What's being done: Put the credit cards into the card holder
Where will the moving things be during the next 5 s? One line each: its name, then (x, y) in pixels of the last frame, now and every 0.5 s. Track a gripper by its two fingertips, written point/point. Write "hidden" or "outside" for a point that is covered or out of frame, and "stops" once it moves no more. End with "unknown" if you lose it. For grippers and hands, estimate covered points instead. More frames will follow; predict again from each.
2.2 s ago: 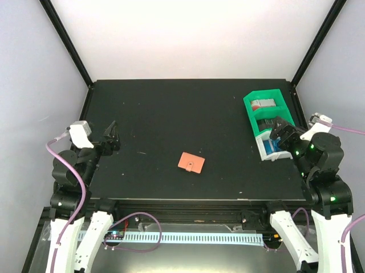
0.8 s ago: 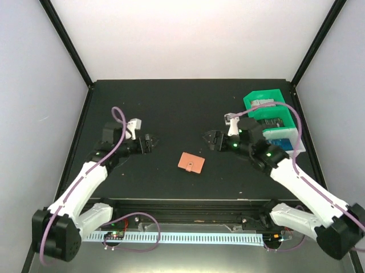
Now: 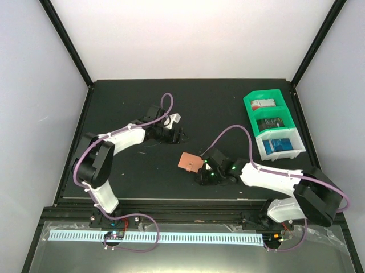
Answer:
salmon leather card holder: (191, 163) (190, 161) (188, 159) (185, 156) (183, 157) stops
left gripper: (188, 136)/(185, 140) (187, 141)/(185, 145) (186, 146)/(185, 150) (185, 151)/(184, 154) (181, 153)/(180, 156) (179, 154)/(177, 156) (178, 154)/(177, 156) (178, 154)/(177, 156) (178, 154)/(177, 157) (179, 155)/(177, 157) (174, 154)/(173, 158)
right gripper: (194, 178)/(196, 180) (194, 170)/(196, 173) (194, 162)/(196, 165) (193, 154)/(194, 158) (185, 153)/(186, 157) (180, 152)/(181, 156) (179, 152)/(180, 156) (181, 153)/(183, 156) (186, 155)/(187, 158) stops

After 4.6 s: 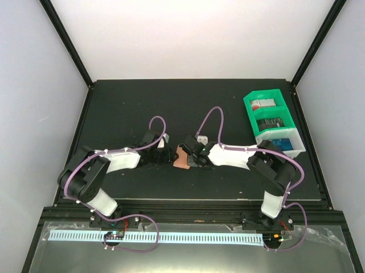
left gripper: (179, 155)/(177, 158) (173, 154)/(172, 158) (174, 159)/(173, 161) (181, 158)/(180, 161) (185, 155)/(184, 158) (188, 156)/(187, 159) (185, 157)/(183, 160) (181, 158)/(180, 160) (179, 159)/(178, 161) (175, 159)/(174, 162) (173, 154)/(172, 157)
right gripper: (186, 157)/(188, 160) (187, 156)/(188, 159) (188, 155)/(189, 158) (188, 155)/(189, 158) (189, 155)/(190, 159) (189, 155)/(191, 158) (190, 155)/(191, 158) (192, 154)/(193, 157) (188, 151)/(190, 155) (178, 153)/(180, 157) (175, 155)/(176, 159)

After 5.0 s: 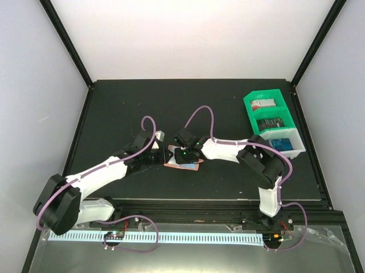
green and white card bins: (273, 125) (273, 125) (273, 125) (273, 125) (271, 125) (262, 127) (248, 133) (240, 137) (240, 137) (238, 134) (235, 131)
blue credit card: (278, 145) (278, 145) (278, 145) (278, 145) (277, 145) (266, 147) (255, 154) (248, 159) (248, 159) (246, 156) (244, 151)
left gripper: (173, 154)/(172, 156) (178, 158)/(177, 160) (180, 158)/(179, 160) stops
right gripper: (175, 155)/(176, 159) (182, 151)/(184, 154) (217, 125)/(219, 129) (244, 118)/(249, 122) (240, 118)/(249, 121) (231, 120)/(241, 123) (221, 127)/(229, 130) (220, 136)/(227, 139) (237, 146)/(241, 149) stops

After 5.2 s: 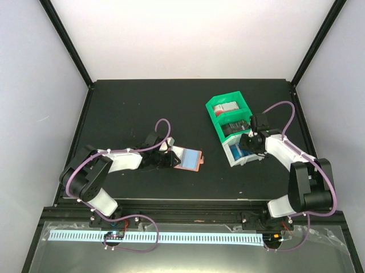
blue credit card: (244, 150) (244, 150) (244, 150) (244, 151) (245, 151) (244, 151) (243, 151) (242, 152) (241, 152) (237, 153) (233, 154)
right gripper: (238, 144)/(240, 149) (237, 145)/(239, 149) (236, 145)/(238, 149) (234, 146)/(236, 150) (232, 147)/(234, 151) (232, 148)/(234, 152) (232, 148)/(234, 152) (230, 148)/(232, 152) (228, 148)/(230, 151) (223, 148)/(226, 152) (216, 150)/(219, 152)

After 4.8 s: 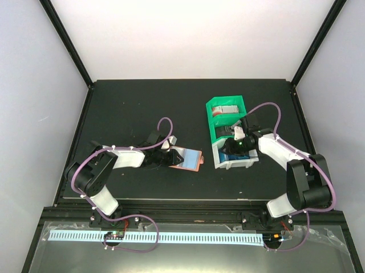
blue credit card: (234, 154) (232, 154) (231, 155) (230, 155) (230, 155) (230, 155) (229, 155) (229, 155) (228, 155) (226, 154) (220, 147)
right gripper: (220, 149)/(222, 152) (211, 150)/(216, 152) (209, 152)/(214, 154) (208, 151)/(212, 154) (207, 152)/(212, 155) (206, 152)/(211, 155) (207, 151)/(211, 154) (208, 151)/(211, 154) (209, 150)/(212, 154) (212, 150)/(214, 153) (216, 146)/(217, 149)

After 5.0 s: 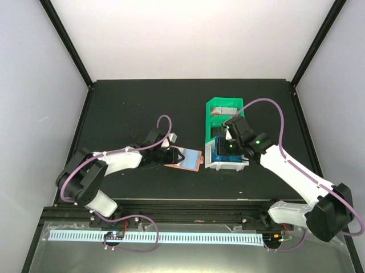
green and white card bins: (226, 134) (226, 134) (226, 134) (226, 134) (227, 134) (230, 133) (234, 131) stops
blue credit card: (220, 147) (198, 149) (185, 150) (181, 151) (177, 153) (178, 157) (179, 161) (179, 152) (182, 156) stops
left gripper: (185, 156)/(184, 159) (184, 153)/(183, 155) (182, 152)/(181, 155) (179, 153)/(179, 156) (176, 156)/(176, 159) (177, 159)/(176, 162) (177, 163)/(177, 165) (178, 153)/(178, 156) (181, 156)/(180, 158) (181, 157)/(180, 159) (182, 159)/(181, 161)
right gripper: (216, 146)/(217, 148) (196, 148)/(197, 150) (188, 152)/(189, 153) (192, 155)/(193, 158) (195, 162)/(197, 165) (199, 163)/(200, 166) (202, 163)/(204, 166) (201, 163)/(203, 166) (189, 162)/(191, 165) stops

